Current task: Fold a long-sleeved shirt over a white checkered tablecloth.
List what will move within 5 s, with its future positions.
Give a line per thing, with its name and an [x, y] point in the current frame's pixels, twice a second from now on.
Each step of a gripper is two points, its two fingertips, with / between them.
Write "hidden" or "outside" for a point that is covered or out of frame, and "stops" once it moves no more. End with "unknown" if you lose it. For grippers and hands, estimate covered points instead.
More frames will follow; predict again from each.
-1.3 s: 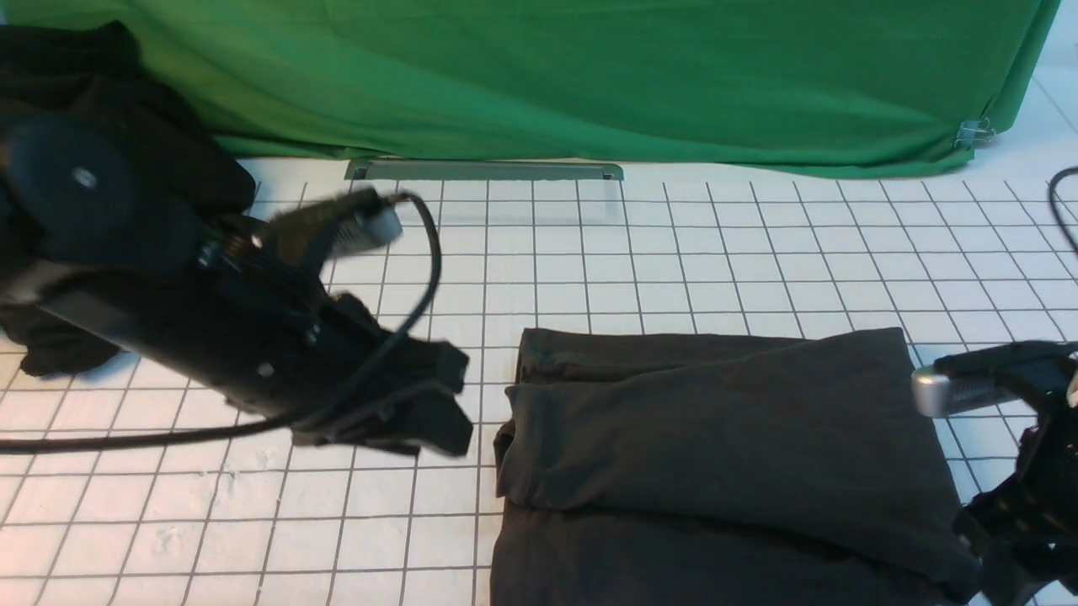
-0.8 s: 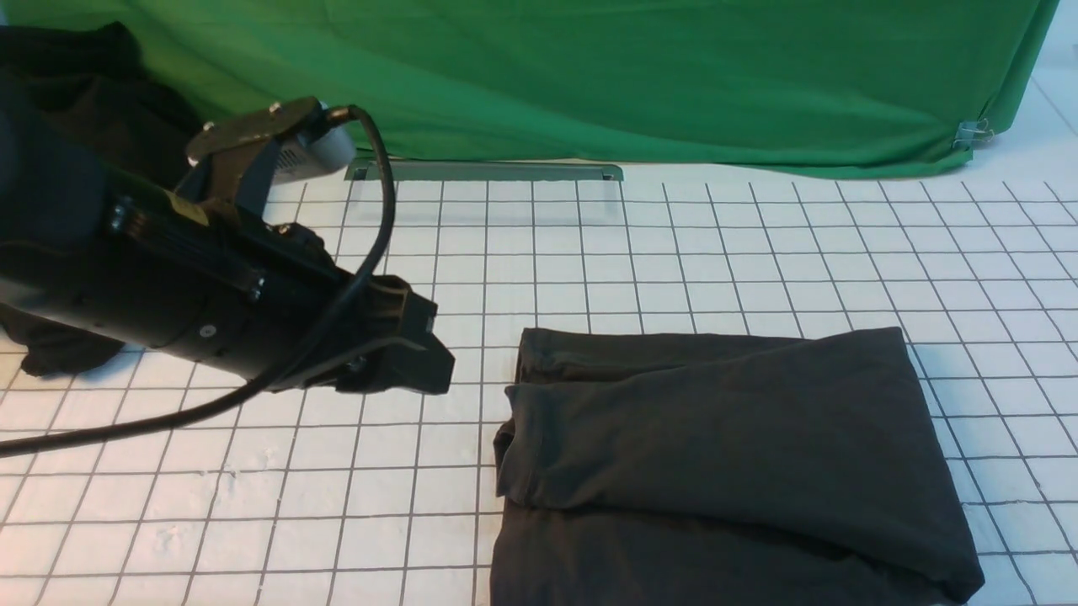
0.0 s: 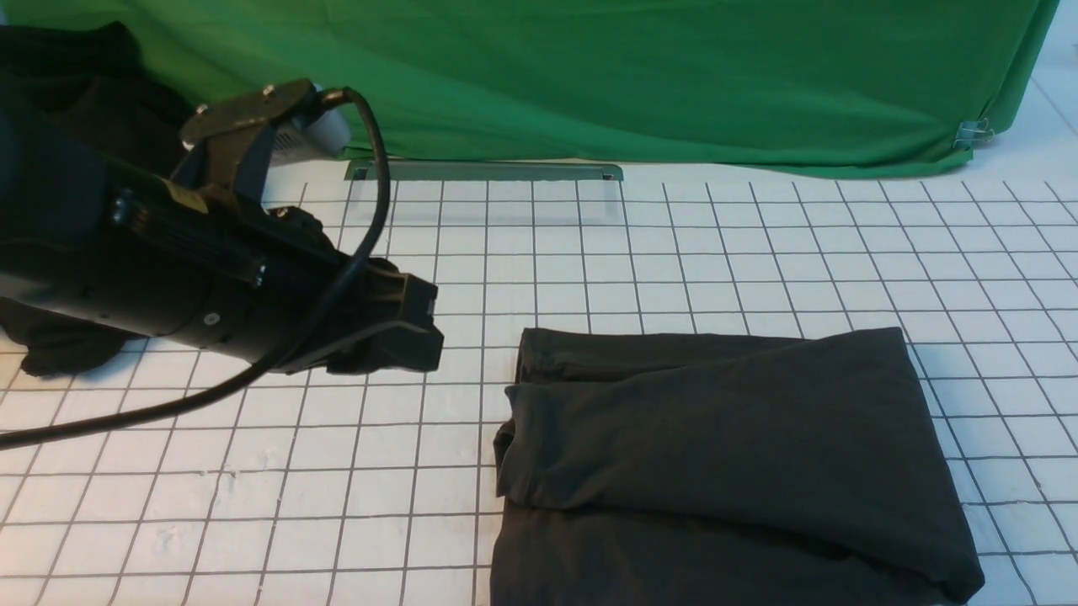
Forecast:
robot's left gripper: [400, 349]/[431, 349] [393, 321]/[425, 322] [394, 306]/[426, 306] [398, 311]/[420, 312] [366, 321]/[366, 321] [66, 438]/[66, 438] outside outside [1, 445]/[2, 445] [11, 535]/[12, 535] [27, 551]/[28, 551]

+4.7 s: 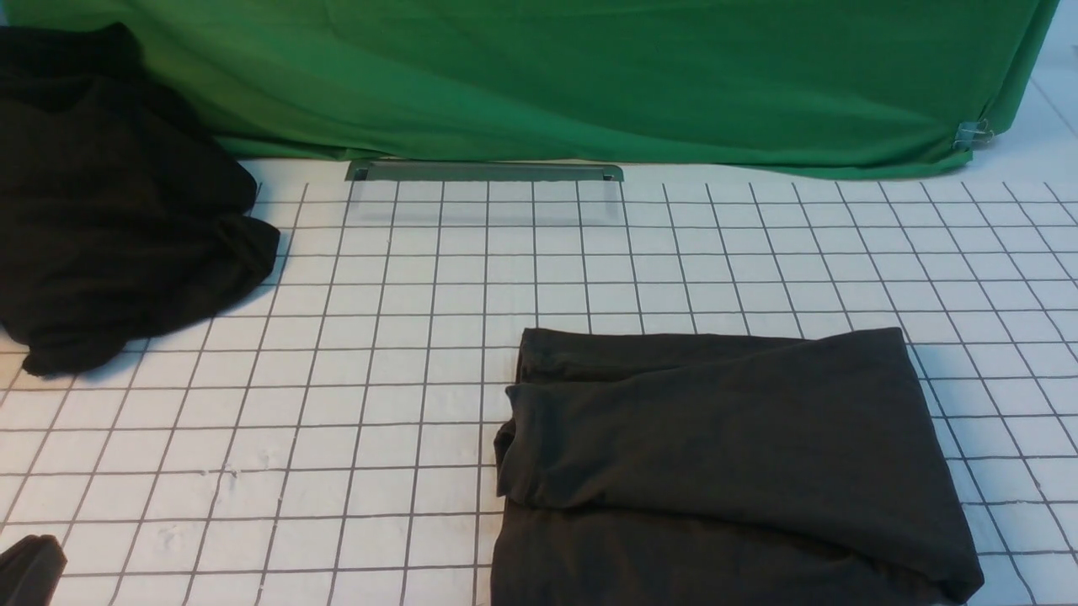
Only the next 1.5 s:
robot's left gripper: [46, 553]/[47, 553] [4, 551]/[5, 551] stops

